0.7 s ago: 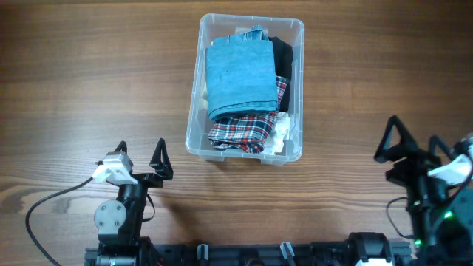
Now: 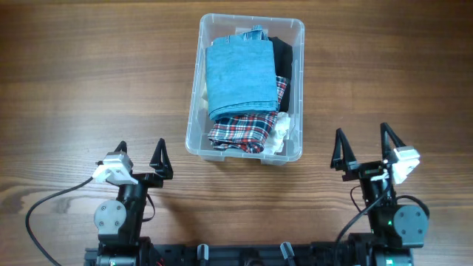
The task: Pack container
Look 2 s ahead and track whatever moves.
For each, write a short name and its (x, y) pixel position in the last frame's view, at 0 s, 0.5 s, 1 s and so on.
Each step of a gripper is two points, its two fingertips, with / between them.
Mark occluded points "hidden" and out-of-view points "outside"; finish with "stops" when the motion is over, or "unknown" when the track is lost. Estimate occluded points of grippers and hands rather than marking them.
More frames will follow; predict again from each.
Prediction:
robot's right gripper: (336, 130)/(377, 124) (323, 138)/(363, 127) (318, 143)/(357, 132) stops

